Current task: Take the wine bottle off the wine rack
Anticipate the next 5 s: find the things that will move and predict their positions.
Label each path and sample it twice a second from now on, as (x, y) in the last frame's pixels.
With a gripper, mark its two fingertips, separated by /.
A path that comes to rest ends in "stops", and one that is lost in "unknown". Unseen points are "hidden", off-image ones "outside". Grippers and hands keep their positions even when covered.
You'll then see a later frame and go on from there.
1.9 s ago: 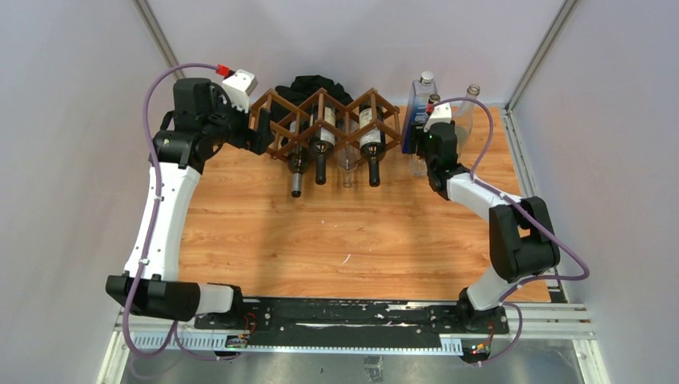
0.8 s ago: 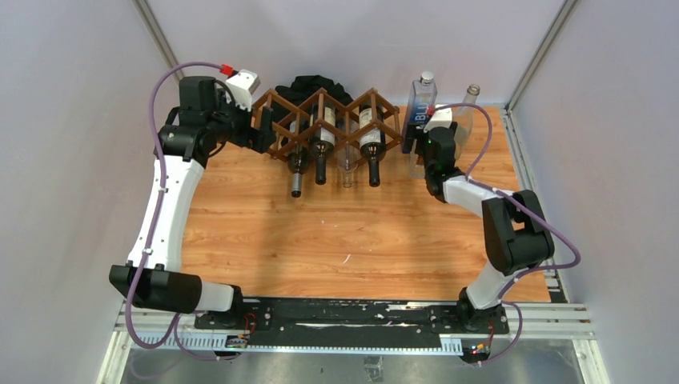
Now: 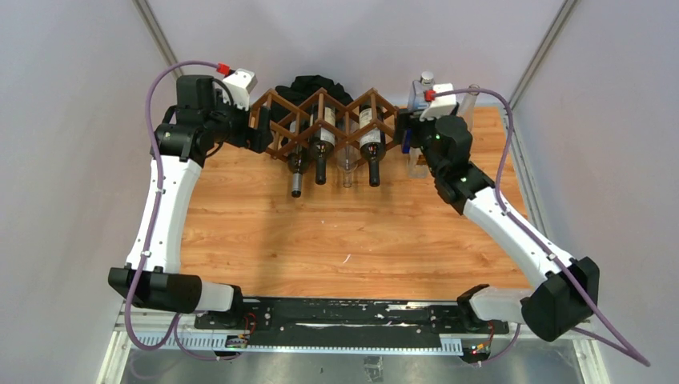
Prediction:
dark wine bottle with white label: (324, 138) (324, 138) (324, 138) (323, 137) (321, 136) (322, 146) (327, 163) (324, 184) (319, 192) (318, 204) (315, 213)
dark wine bottle with cream label: (371, 139) (371, 139) (371, 139) (370, 137) (368, 132) (365, 126) stops
robot's left gripper: (242, 126)/(273, 137) (241, 126)/(272, 138) (241, 126)/(272, 138) (241, 128)/(271, 139) (241, 130)/(271, 142) (245, 141)/(274, 154) (251, 149)/(276, 163) (257, 150)/(279, 175) (273, 168)/(284, 204) (298, 175)/(300, 213) (311, 191)/(308, 228)
robot's right gripper: (395, 119)/(427, 115) (344, 141)/(370, 136) (314, 164)/(335, 160) (311, 166)/(327, 163) (319, 165)/(324, 165) (320, 176)/(328, 175) (331, 194)/(339, 192) (337, 206)/(344, 205) (344, 211)/(352, 209) (343, 222)/(351, 219) (342, 225)/(349, 221)

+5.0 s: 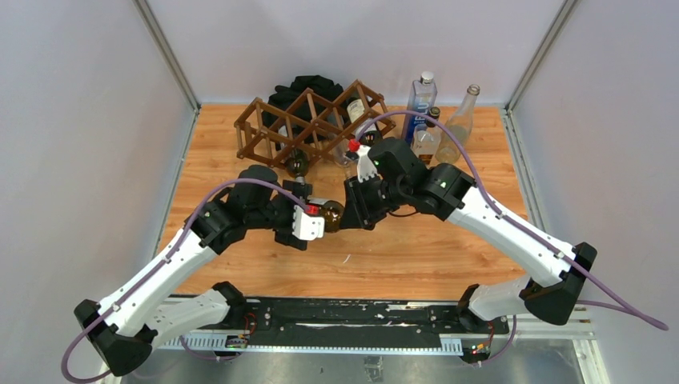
dark wine bottle with white label: (315, 213) (315, 209) (316, 198) (317, 199) (325, 205) (383, 207) (451, 181) (465, 168) (459, 158) stops
robot's left gripper: (311, 193)/(308, 229) (314, 200)/(312, 230) (315, 186)/(322, 216) (322, 182)/(332, 211) (321, 181)/(333, 214) (306, 163)/(323, 193) (268, 129)/(295, 151) (267, 140)/(293, 160) stops
robot's right gripper: (341, 225)/(348, 222) (336, 226)/(343, 222) (345, 203)/(369, 191) (325, 174)/(349, 163) (328, 166)/(336, 163) (377, 174)/(387, 170) (456, 145)/(467, 145) (474, 133)/(485, 134) (470, 124)/(480, 126) (467, 126)/(477, 128) (459, 124)/(483, 129)

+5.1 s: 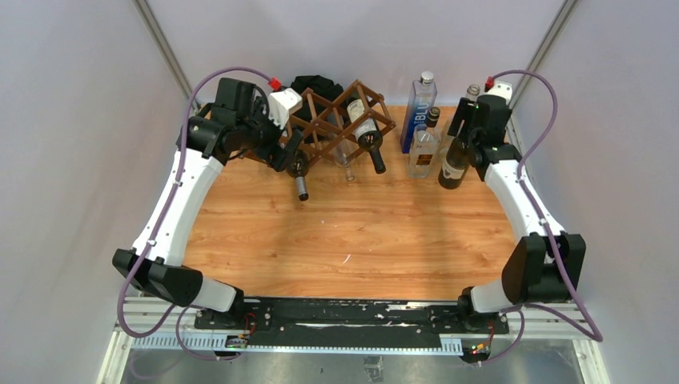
dark wine bottle with cream label: (365, 126) (365, 126) (365, 126) (365, 126) (365, 126) (364, 129) (365, 144) (370, 162) (368, 181) (360, 196) (352, 210)
robot's left gripper: (271, 137)/(295, 159) (270, 136)/(294, 159) (268, 137)/(293, 157) (267, 137)/(292, 158) (267, 138)/(292, 159) (268, 143)/(292, 164) (270, 150)/(292, 172) (271, 149)/(292, 173) (273, 145)/(290, 174) (318, 164)/(313, 202) (341, 184)/(330, 219)
robot's right gripper: (459, 122)/(485, 129) (452, 122)/(483, 132) (385, 140)/(417, 136) (366, 148)/(393, 142) (362, 160)/(381, 155) (367, 164)/(375, 162) (369, 179)/(378, 177) (375, 198)/(384, 197) (386, 219)/(395, 218) (385, 233)/(393, 232) (371, 244)/(378, 241)

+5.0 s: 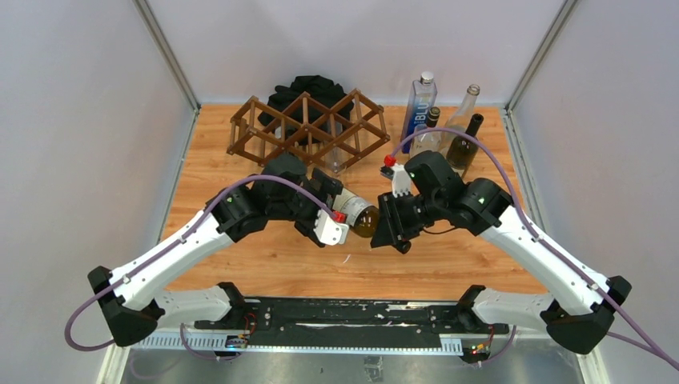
dark wine bottle with cream label: (352, 210) (346, 211) (340, 209) (337, 199) (333, 205) (374, 197) (403, 176) (401, 165) stops
robot's left gripper: (340, 183)/(330, 218) (340, 188)/(332, 215) (332, 188)/(332, 219) (337, 188)/(345, 219) (337, 192)/(349, 220) (289, 164)/(308, 190) (254, 155)/(279, 176) (253, 150)/(278, 171) (253, 150)/(278, 171) (253, 150)/(278, 171) (230, 138)/(259, 152)
robot's right gripper: (372, 244)/(379, 241) (357, 242)/(364, 239) (361, 226)/(380, 215) (365, 197)/(384, 186) (350, 167)/(357, 163) (376, 169)/(386, 165) (399, 148)/(409, 145) (394, 136)/(403, 133) (395, 138)/(405, 136) (389, 134)/(410, 131) (360, 118)/(392, 112)

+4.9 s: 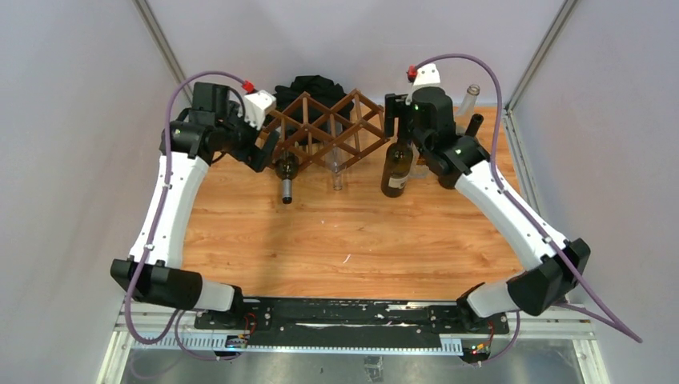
dark wine bottle with silver neck: (286, 159) (286, 159) (286, 159) (285, 158) (284, 160) (288, 170) (293, 183) (297, 198) (293, 211) (292, 225) (292, 226)
robot's left gripper: (245, 141)/(272, 160) (222, 150)/(250, 161) (222, 157)/(249, 170) (220, 155)/(247, 169) (226, 165)/(251, 181) (220, 159)/(246, 174) (213, 150)/(240, 163) (223, 153)/(248, 175) (273, 190)/(277, 224) (286, 204)/(283, 239) (288, 214)/(286, 243)
robot's right gripper: (386, 117)/(415, 114) (295, 169)/(322, 157) (277, 193)/(299, 182) (280, 192)/(295, 186) (289, 190)/(296, 189) (296, 201)/(303, 199) (305, 213)/(313, 211) (316, 222)/(324, 220) (318, 226)/(325, 224) (319, 237)/(325, 234) (316, 237)/(326, 230)

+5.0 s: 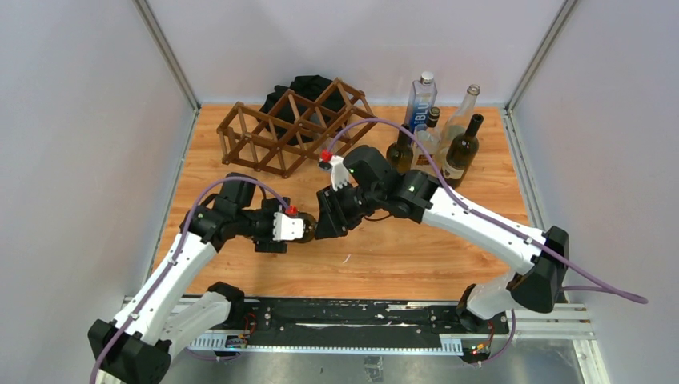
dark wine bottle with silver neck: (292, 226) (293, 212) (304, 211) (344, 207) (409, 193) (428, 184) stops
robot's left gripper: (288, 214)/(286, 243) (295, 203)/(303, 229) (298, 203)/(307, 228) (290, 195)/(305, 222) (278, 180)/(297, 204) (273, 180)/(293, 203) (269, 175)/(291, 199) (254, 158)/(279, 178) (251, 157)/(277, 175) (254, 159)/(279, 179) (258, 159)/(282, 179)
robot's right gripper: (315, 236)/(326, 229) (322, 196)/(343, 186) (306, 176)/(315, 173) (343, 184)/(352, 181) (421, 164)/(431, 164) (426, 154)/(436, 154) (426, 146)/(448, 147) (425, 115)/(457, 117) (324, 162)/(349, 152) (321, 173)/(342, 163) (329, 175)/(344, 167)

